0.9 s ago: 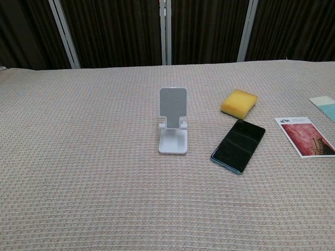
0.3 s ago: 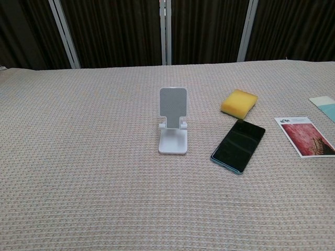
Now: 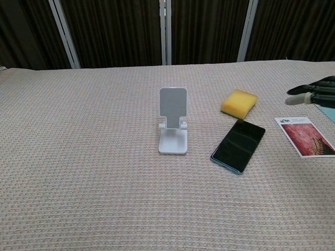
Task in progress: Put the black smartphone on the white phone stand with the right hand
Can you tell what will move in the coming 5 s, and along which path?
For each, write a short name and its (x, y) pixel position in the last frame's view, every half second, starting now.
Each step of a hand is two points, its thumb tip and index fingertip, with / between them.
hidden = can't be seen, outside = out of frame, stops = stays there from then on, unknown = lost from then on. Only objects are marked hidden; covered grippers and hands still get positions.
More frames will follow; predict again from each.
black smartphone: (239, 146) (239, 146) (239, 146) (241, 145) (251, 137) (251, 111) (193, 47) (162, 57) (174, 78) (175, 82) (174, 87)
silver five-fingered robot hand: (334, 133)/(286, 101) (281, 159)/(222, 126) (267, 161)/(214, 140) (266, 158)/(219, 140) (266, 147)/(231, 130) (267, 119)/(229, 108) (212, 55)/(170, 59) (183, 71)/(141, 80) (192, 89)/(156, 100) (192, 92)/(156, 103) (191, 97)/(154, 107)

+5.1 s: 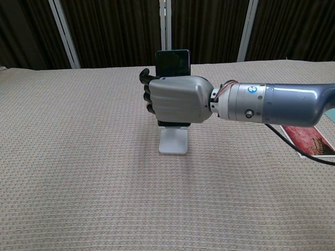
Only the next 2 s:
silver five-fingered robot hand: (191, 98)/(153, 108) (192, 100)/(146, 109) (196, 98)/(146, 101) (212, 73)/(161, 66) outside

